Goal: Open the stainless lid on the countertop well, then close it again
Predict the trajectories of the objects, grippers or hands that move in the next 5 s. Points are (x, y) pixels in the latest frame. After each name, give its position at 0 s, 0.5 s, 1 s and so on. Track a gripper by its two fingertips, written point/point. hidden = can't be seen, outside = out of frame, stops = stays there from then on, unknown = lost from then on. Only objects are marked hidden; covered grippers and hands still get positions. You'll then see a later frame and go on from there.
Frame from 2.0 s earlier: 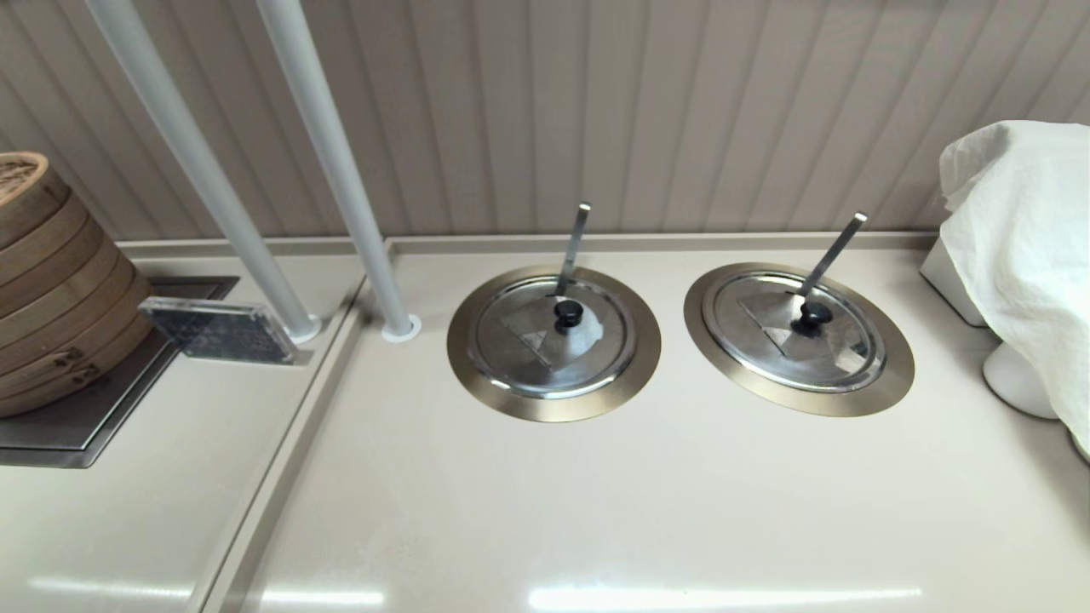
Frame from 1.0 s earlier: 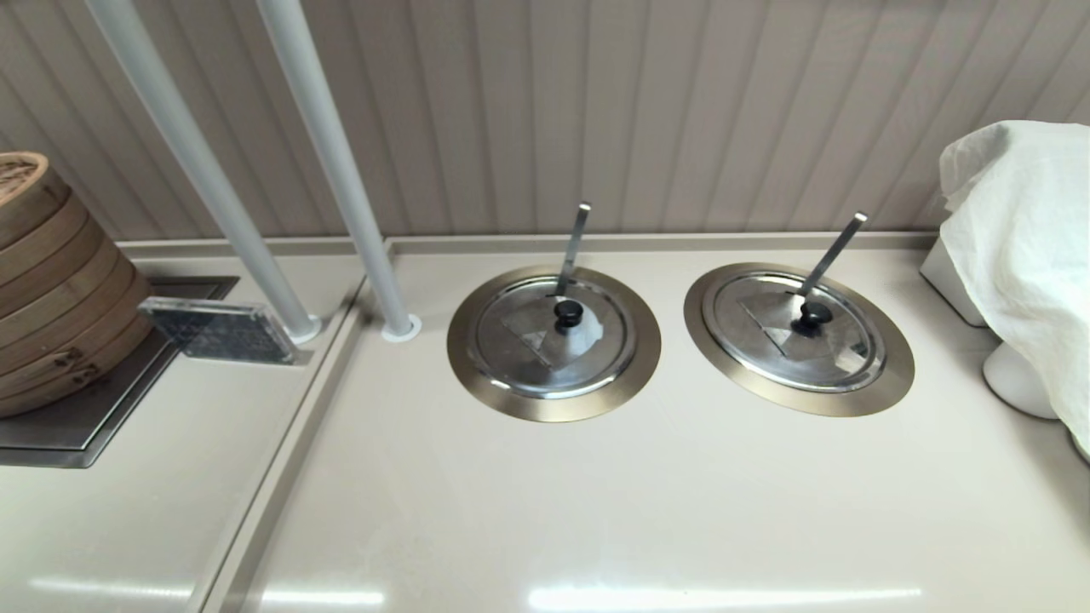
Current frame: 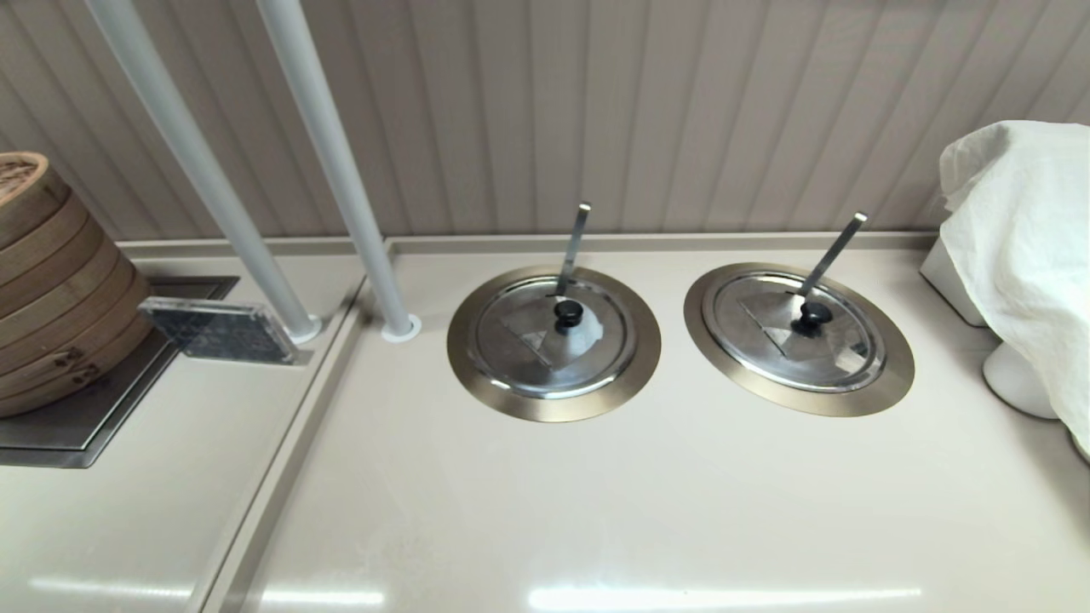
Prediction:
robot's right gripper: outside outside outside outside (958, 321)/(959, 321) (907, 298)/(909, 298) (839, 310)/(840, 310) (816, 308)/(823, 308) (805, 306)/(855, 311) (800, 307)/(858, 314) (795, 311)/(852, 320)

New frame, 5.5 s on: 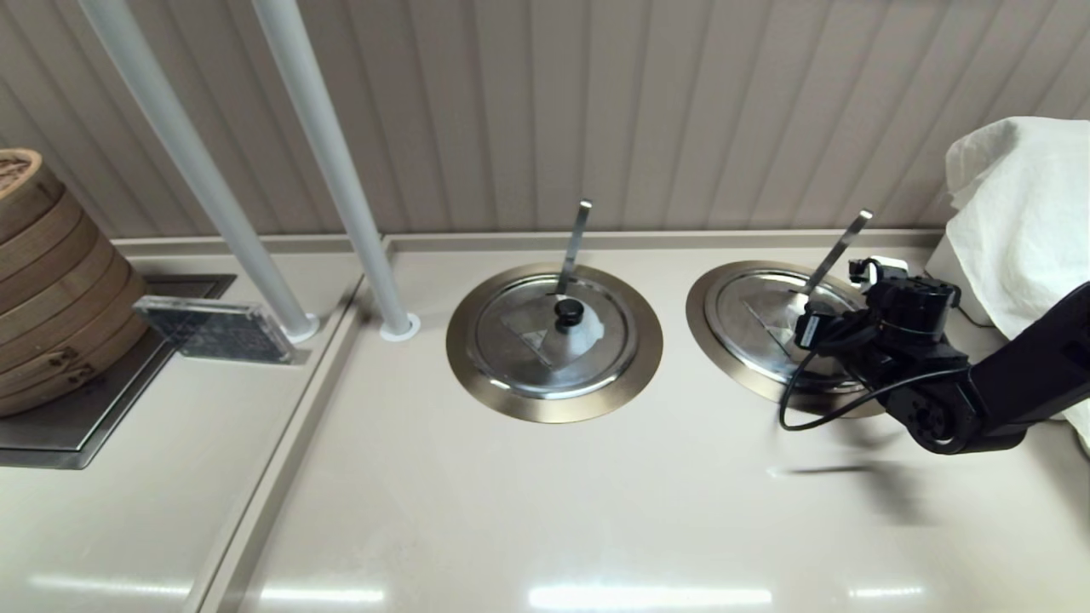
stainless lid with black knob: (799, 329) (799, 329) (799, 329) (799, 329) (799, 328) (798, 324) (794, 318) (786, 314) (773, 315) (757, 323) (754, 325)
robot's right gripper: (791, 311)/(847, 320) (790, 308)/(844, 319) (790, 305)/(843, 317) (778, 309)/(831, 322) (777, 306)/(828, 319) (777, 296)/(829, 310) (764, 280)/(816, 294) (747, 273)/(800, 287) (729, 272)/(783, 286) (717, 260)/(774, 274) (794, 246)/(853, 264)

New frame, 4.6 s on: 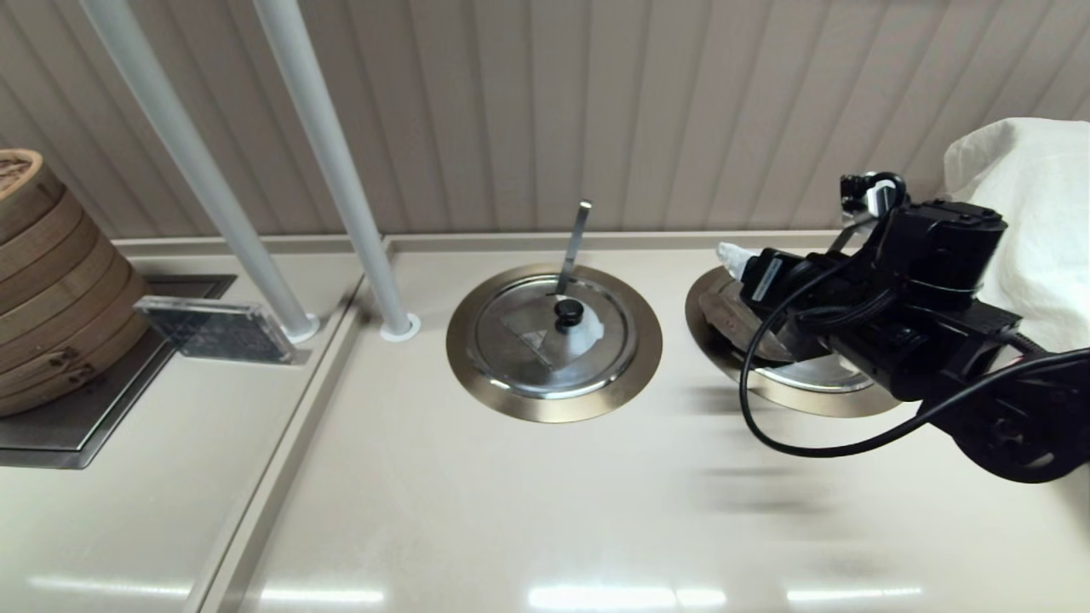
steel ladle: (814, 278) (814, 281) (814, 281) (808, 281) (800, 281) (803, 278) (809, 271) (822, 269) (846, 283) (832, 279) (818, 275)
robot's right gripper: (724, 251)/(781, 267) (804, 249)/(862, 267) (801, 259)/(854, 274) (787, 259)/(836, 273) (794, 265)/(823, 273) (815, 257)/(816, 257) (821, 236)/(822, 236) (824, 240)/(826, 240) (871, 254)/(872, 254) (850, 232)/(851, 232) (827, 217)/(829, 217)

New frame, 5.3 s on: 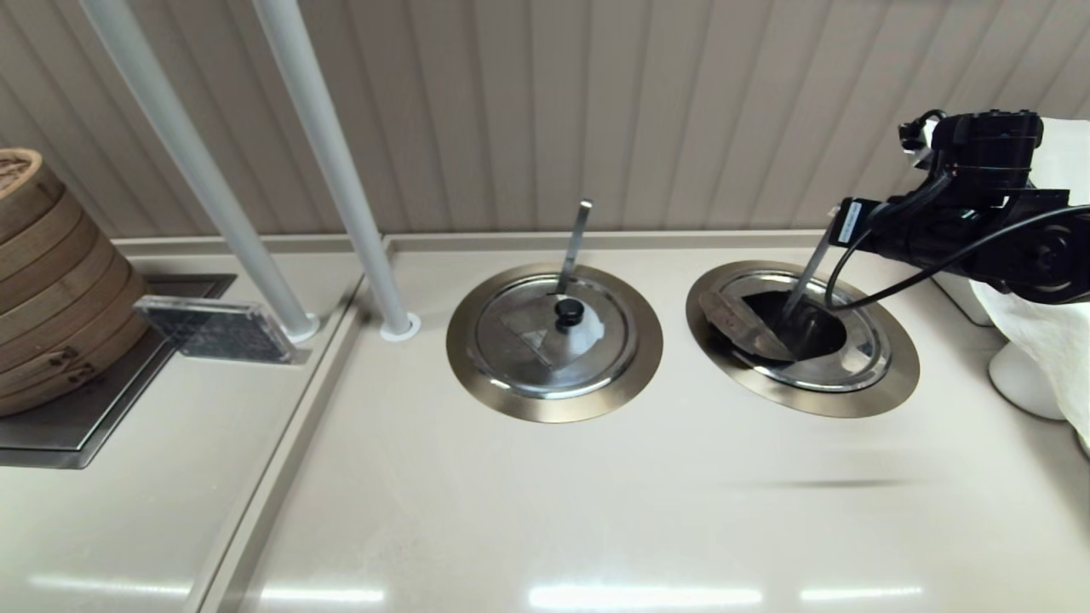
steel ladle: (809, 272) (809, 272) (808, 274) (807, 275) (810, 276) (820, 269) (834, 258) (843, 263) (893, 274) (858, 256) (848, 255)
robot's right gripper: (845, 227)/(847, 227) (818, 271)/(844, 275) (791, 259)/(842, 268) (799, 254)/(849, 264) (816, 256)/(823, 257) (829, 249)/(831, 249) (854, 215)/(855, 215) (856, 219)/(858, 219) (908, 237)/(910, 238) (881, 222)/(883, 222) (847, 223)/(848, 224)

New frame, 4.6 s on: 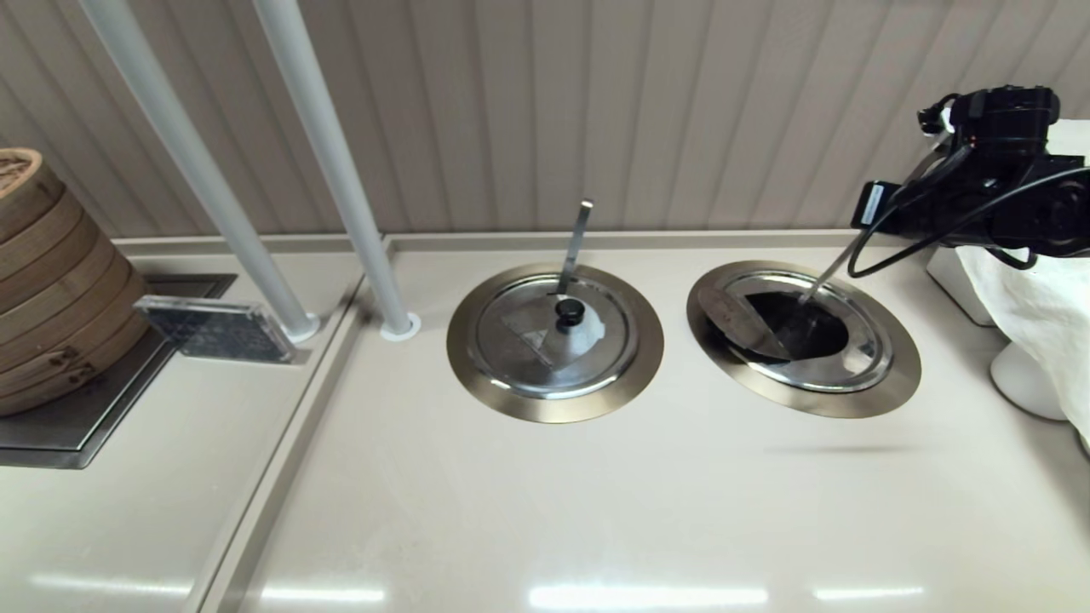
steel ladle: (848, 252) (847, 256) (847, 261) (848, 264) (851, 267) (854, 270) (856, 279) (857, 288) (858, 298) (876, 311) (884, 306)
robot's right gripper: (866, 216)/(868, 217) (858, 228)/(860, 228) (880, 234)/(881, 234) (825, 231)/(827, 232) (880, 252)/(881, 252) (869, 250)/(870, 250) (844, 237)/(845, 237) (821, 233)/(861, 243) (797, 290)/(857, 308) (803, 299)/(875, 323) (845, 250)/(920, 277)

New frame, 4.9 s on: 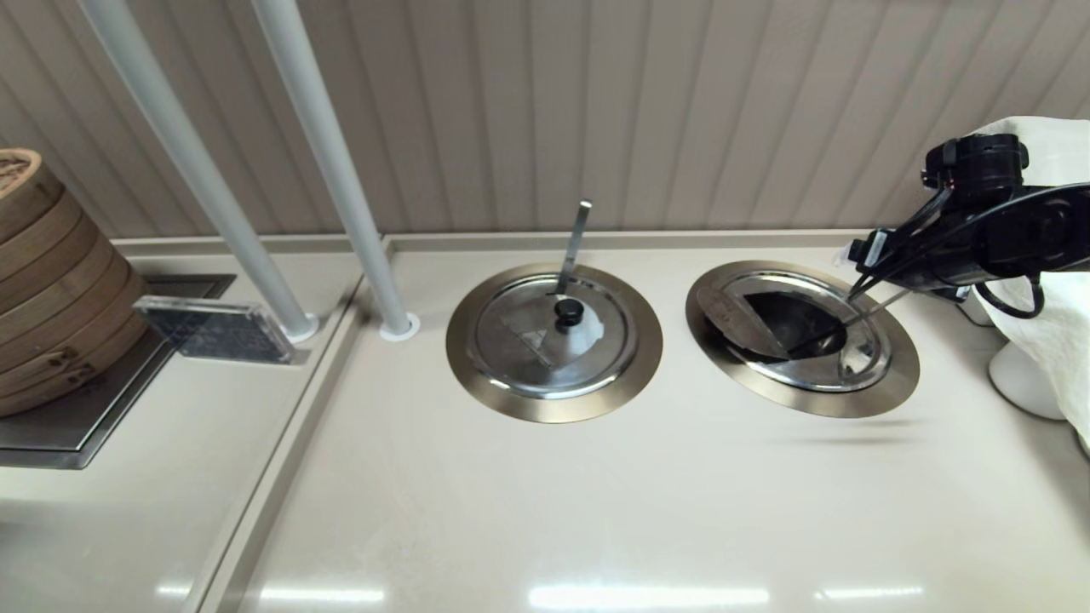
stainless lid with black knob: (754, 325) (754, 325) (754, 325) (754, 325) (754, 325) (758, 323) (763, 319) (768, 315) (795, 320) (799, 329) (799, 329)
robot's right gripper: (836, 264)/(911, 290) (826, 293)/(903, 322) (804, 329)/(879, 364) (781, 290)/(854, 318) (754, 348)/(840, 334) (727, 355)/(803, 324) (736, 348)/(812, 320) (767, 314)/(850, 290) (846, 246)/(947, 228) (837, 262)/(941, 248) (772, 315)/(867, 340)

